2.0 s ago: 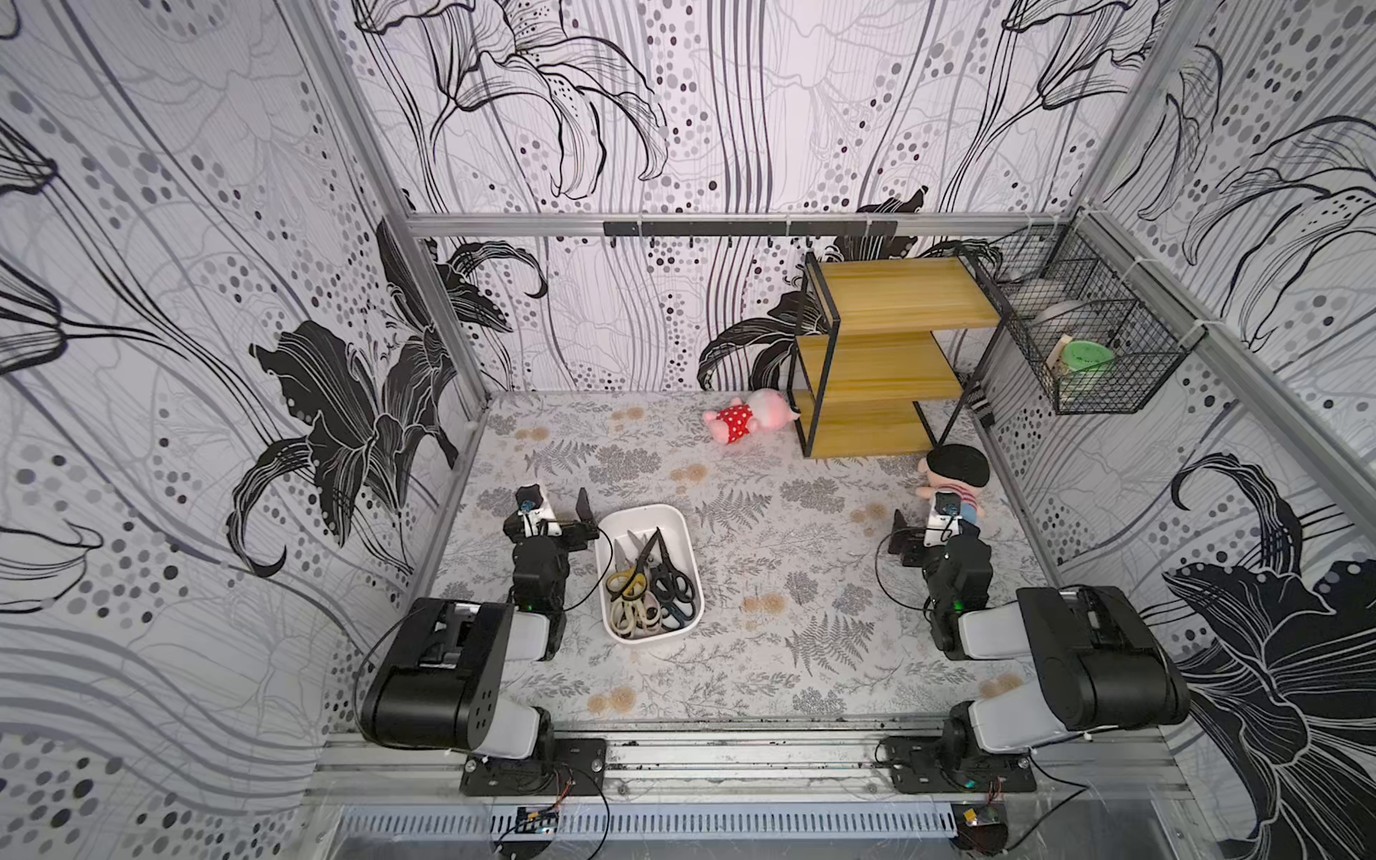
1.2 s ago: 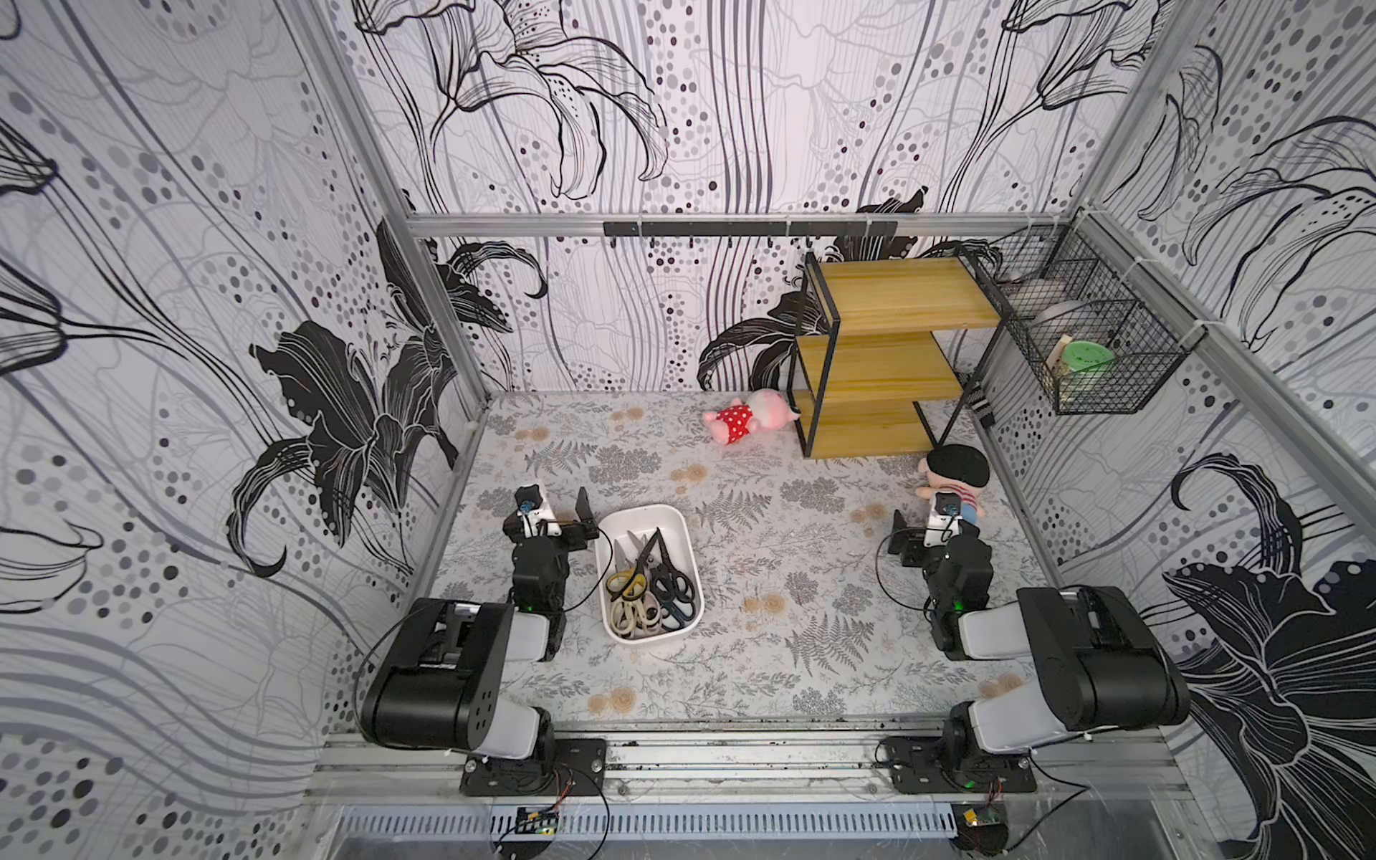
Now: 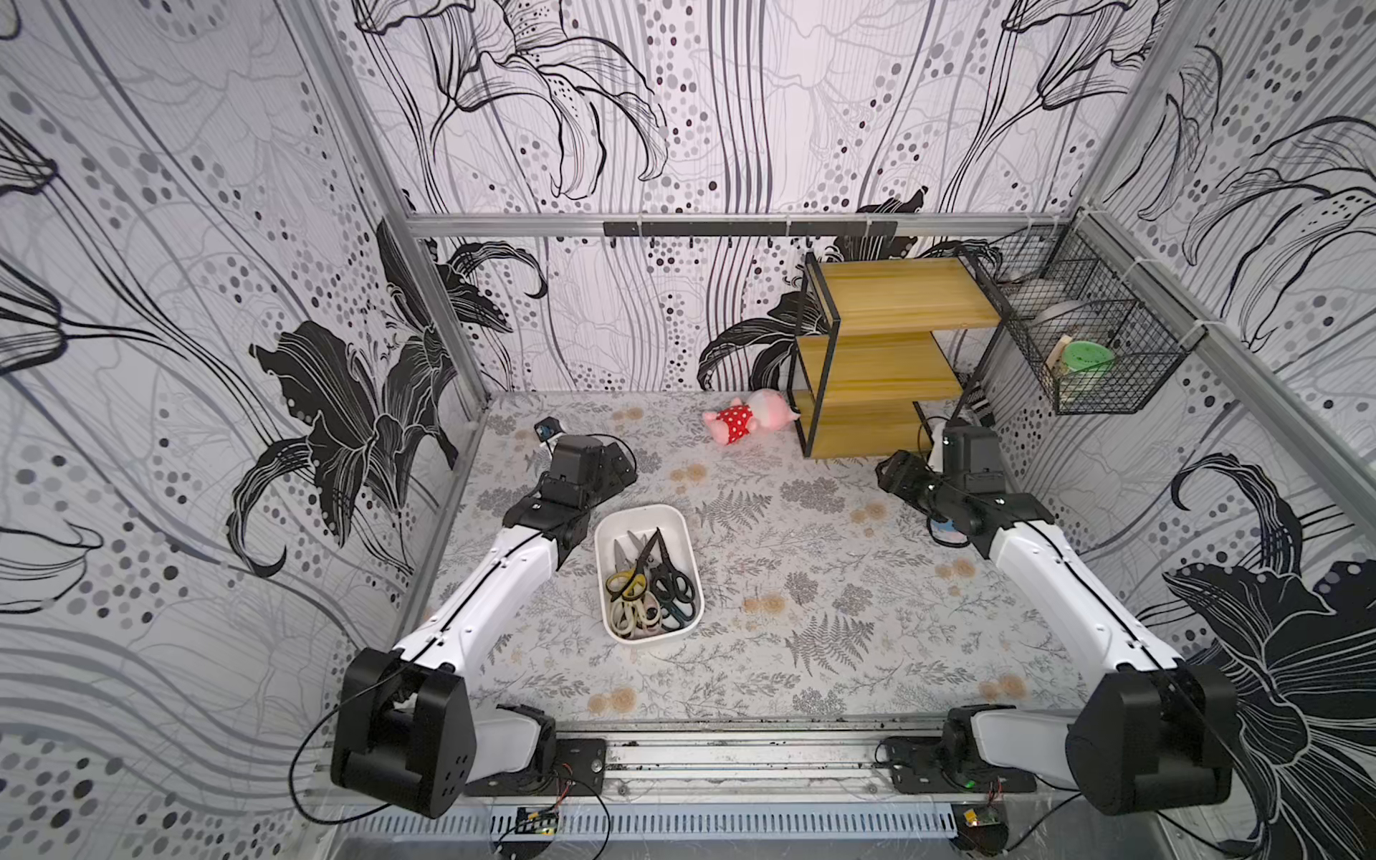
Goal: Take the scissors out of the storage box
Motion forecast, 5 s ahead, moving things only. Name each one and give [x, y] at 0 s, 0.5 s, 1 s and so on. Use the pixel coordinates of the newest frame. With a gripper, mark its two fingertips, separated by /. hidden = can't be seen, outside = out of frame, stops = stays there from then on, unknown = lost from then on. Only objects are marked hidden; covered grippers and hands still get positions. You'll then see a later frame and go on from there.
robot's left gripper: [572, 484]/[618, 456] [583, 532]/[628, 502] [554, 570]/[593, 533] [546, 573]/[583, 534] [542, 580]/[580, 541] [541, 581]/[580, 543] [541, 581]/[580, 544] [540, 582]/[580, 544] [541, 583]/[580, 545] [542, 583]/[582, 546] [560, 554]/[598, 521]
robot's right gripper: [875, 470]/[906, 488] [755, 509]/[773, 511] [646, 561]/[661, 559] [653, 573]/[666, 571] [649, 596]/[662, 593] [650, 595]/[660, 594] [649, 593]/[662, 591] [653, 592]/[656, 591] [654, 590]/[657, 589] [651, 585]/[654, 584] [705, 512]/[708, 511]

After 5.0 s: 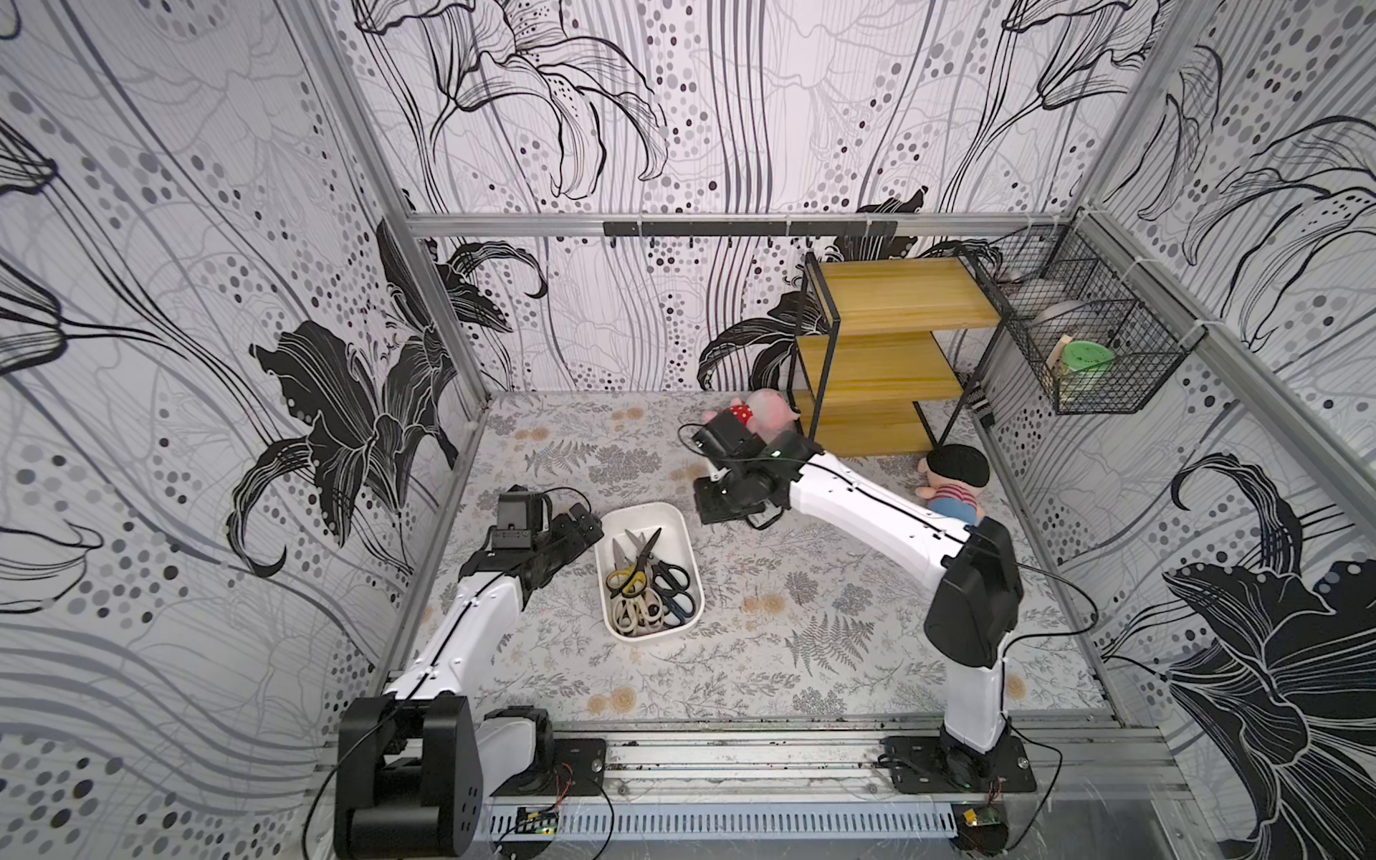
robot's left gripper: [560, 554]/[598, 521] [600, 535]/[637, 505] [592, 532]/[630, 501] [585, 536]/[625, 506] [585, 533]/[626, 505] [589, 537]/[631, 509] [561, 547]/[597, 512] [544, 558]/[578, 519] stops
robot's right gripper: [705, 512]/[708, 511] [829, 532]/[832, 532] [835, 528]/[838, 528] [829, 528]/[832, 528] [825, 497]/[842, 497] [766, 505]/[787, 506] [654, 545]/[673, 544] [639, 569]/[655, 568] [634, 581]/[649, 581] stops

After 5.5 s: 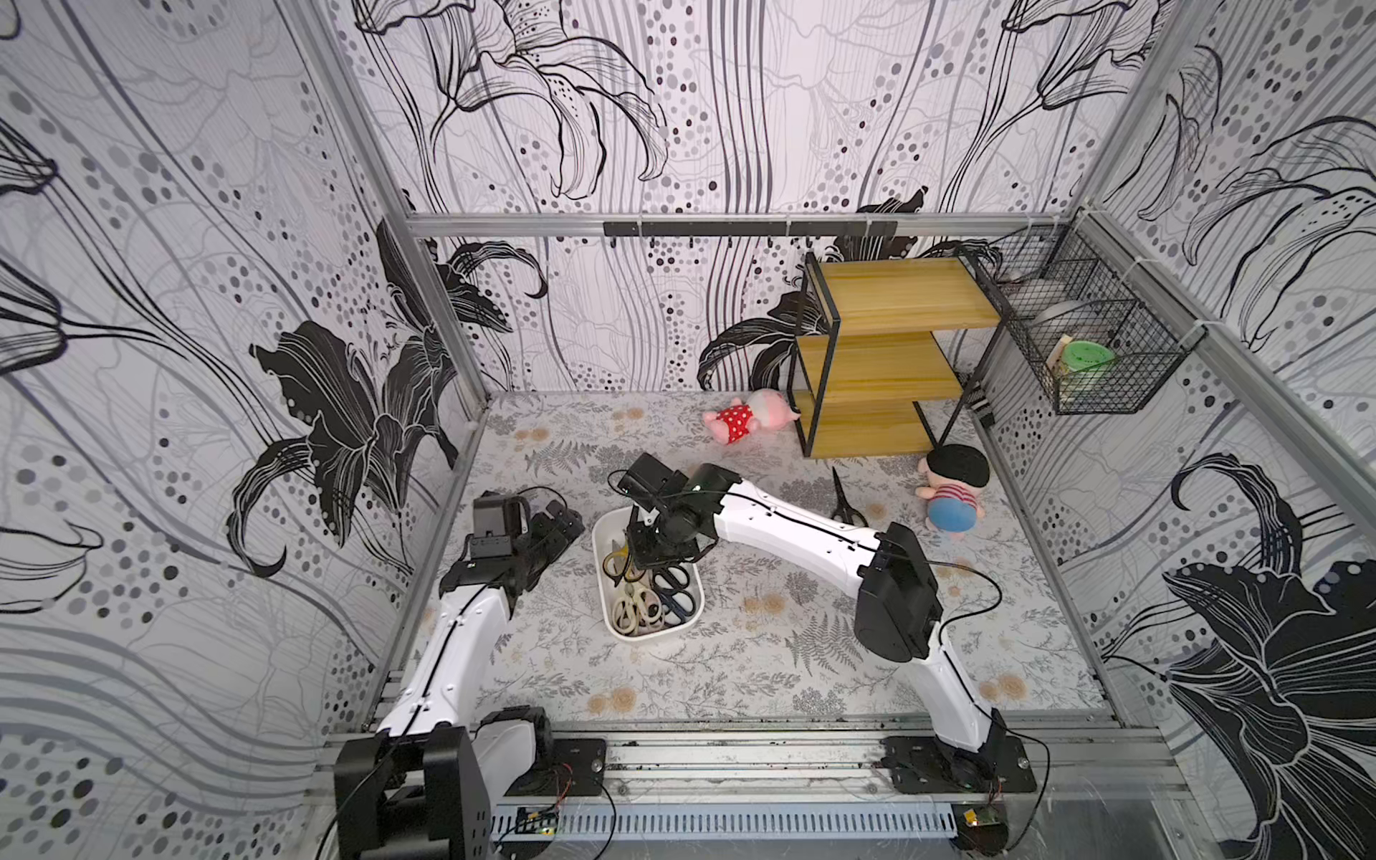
yellow-handled scissors: [628, 550] [690, 525] [783, 520] [795, 520] stops
robot's left gripper: [545, 555]/[579, 516] [558, 552]/[590, 515] [566, 545]/[596, 508] [574, 543]/[604, 506] [570, 540]/[601, 504] [570, 543]/[602, 507] [573, 550]/[604, 513] [556, 555]/[586, 516] [548, 563]/[578, 523] stops
robot's right gripper: [641, 564]/[645, 563] [707, 539]/[710, 538] [797, 534]/[801, 533] [809, 535]/[812, 534] [806, 533]/[809, 532] [793, 503]/[810, 499] [699, 528]/[718, 523] [637, 602]/[654, 593] [648, 600]/[661, 593] stops

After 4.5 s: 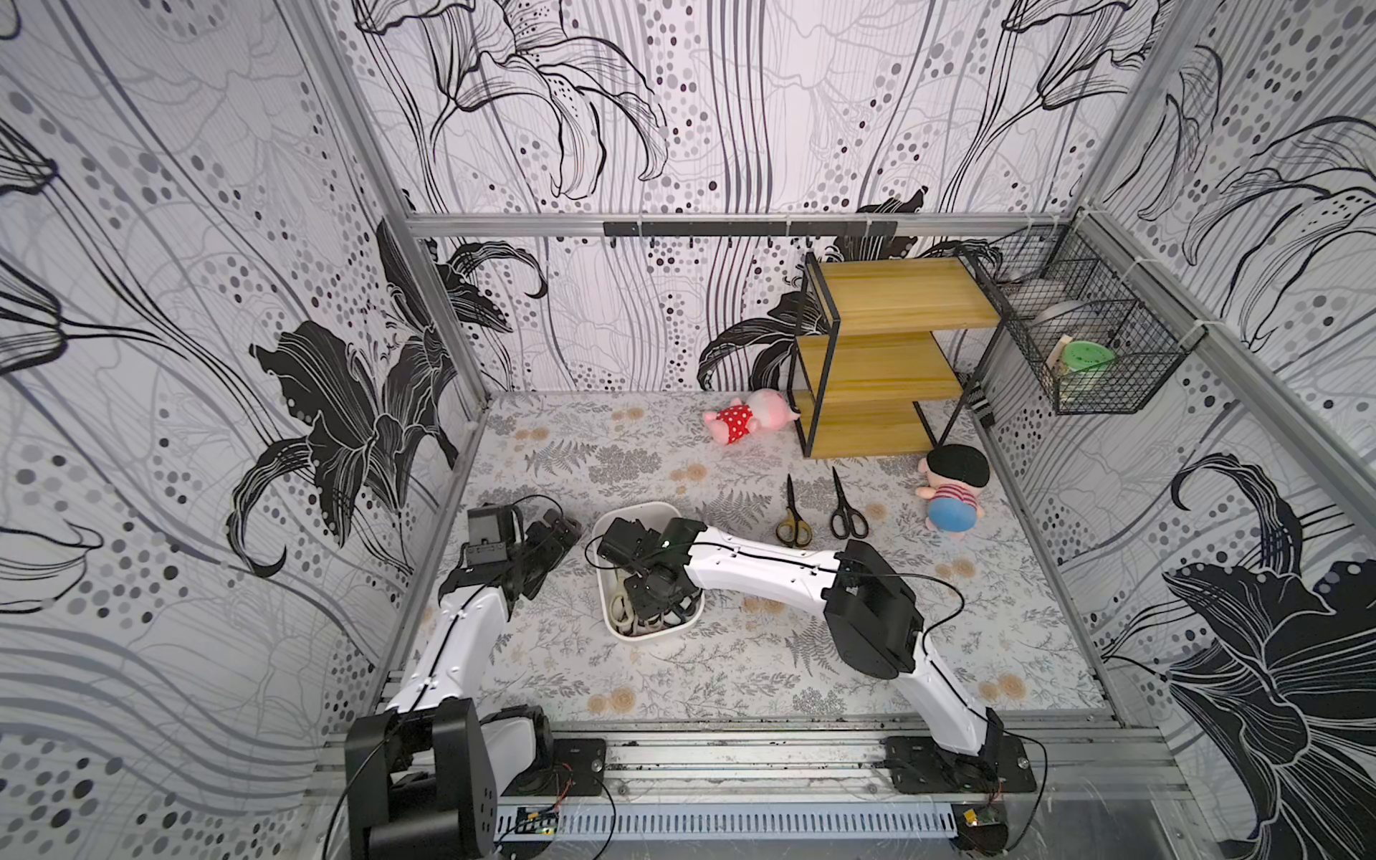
cream-handled scissors: [632, 593] [630, 587] [654, 531] hidden hidden hidden [735, 516] stops
robot's right gripper: [655, 600]/[657, 599] [652, 594]/[654, 593] [678, 537]/[681, 536] [748, 505]/[750, 504] [756, 538]/[758, 537] [752, 539]/[760, 537] [729, 521]/[740, 519] [646, 540]/[658, 536] [649, 607]/[663, 600] [663, 616]/[678, 610] [663, 607]/[670, 604]

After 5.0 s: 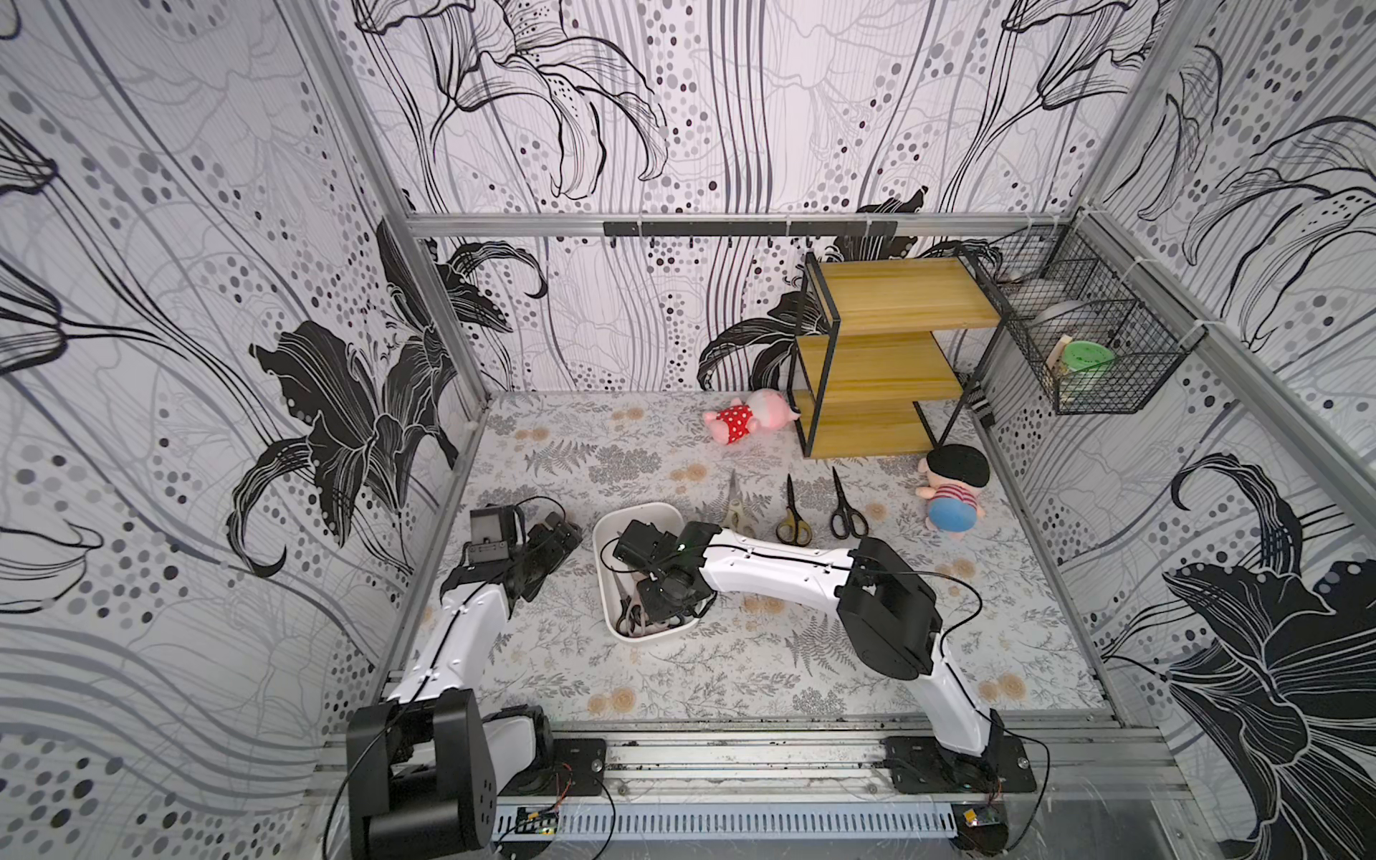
white storage box: [647, 572] [647, 572] [647, 572] [647, 572] [648, 571] [649, 570] [651, 568] [658, 559] [617, 550] [585, 542] [583, 533]
pink-handled scissors: [643, 589] [643, 589] [640, 586] [641, 583] [667, 549] [701, 493] [714, 475] [716, 471] [703, 487] [682, 514] [684, 520]
blue-handled scissors: [662, 591] [662, 591] [662, 591] [662, 591] [662, 591] [662, 591] [664, 590] [673, 580] [632, 573] [600, 568] [602, 559]
black-handled steel scissors: hidden hidden hidden hidden hidden [660, 570] [662, 568] [667, 561] [622, 552] [589, 548] [591, 535]
small black-handled scissors: [632, 602] [632, 602] [632, 602] [632, 602] [632, 602] [632, 602] [634, 600] [645, 596] [602, 585] [574, 578] [581, 574]
robot's left gripper: [546, 567]/[579, 528] [546, 569]/[578, 531] [545, 570]/[577, 532] [543, 570]/[575, 531] [555, 567]/[586, 533] [595, 558]/[622, 542] [601, 559]/[612, 553] [605, 557]/[610, 555] [567, 545]/[571, 543] [529, 539]/[534, 537] [531, 531]/[535, 529]
robot's right gripper: [662, 607]/[669, 604] [662, 604]/[663, 604] [654, 594]/[656, 593] [650, 597]/[652, 596] [673, 568]/[675, 567] [711, 496]/[713, 496] [724, 482]/[726, 481] [725, 478]/[727, 478] [715, 496]/[717, 496] [696, 526]/[697, 526] [699, 535]/[701, 534]

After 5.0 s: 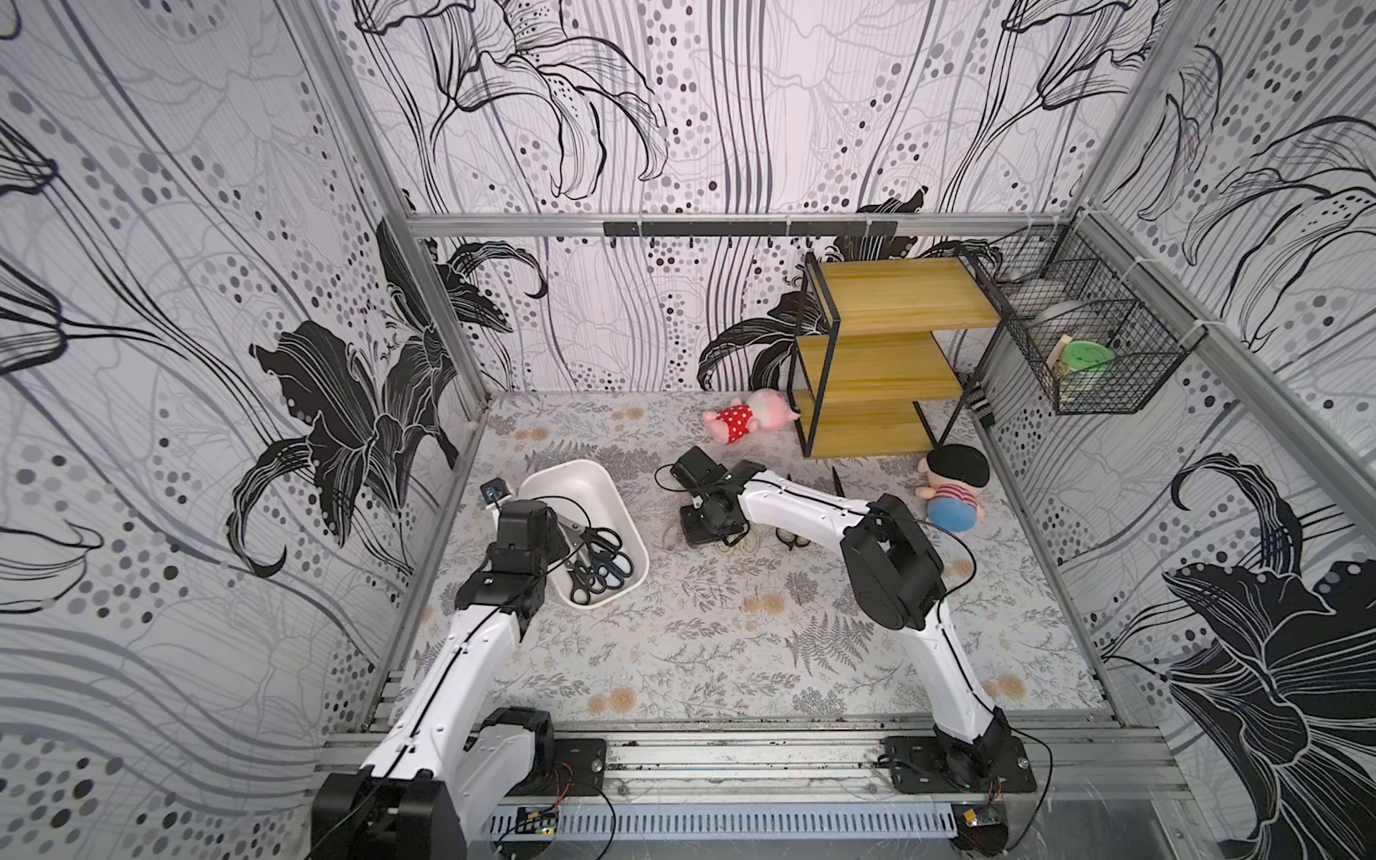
robot's right gripper: [699, 535]/[701, 534] [699, 533]/[707, 531] [692, 520]/[703, 517] [618, 556]/[632, 547] [616, 571]/[630, 562] [618, 568]/[631, 559] [614, 569]/[628, 560] [614, 571]/[625, 563] [618, 569]/[624, 564] [619, 562]/[625, 557] [624, 552]/[630, 548]

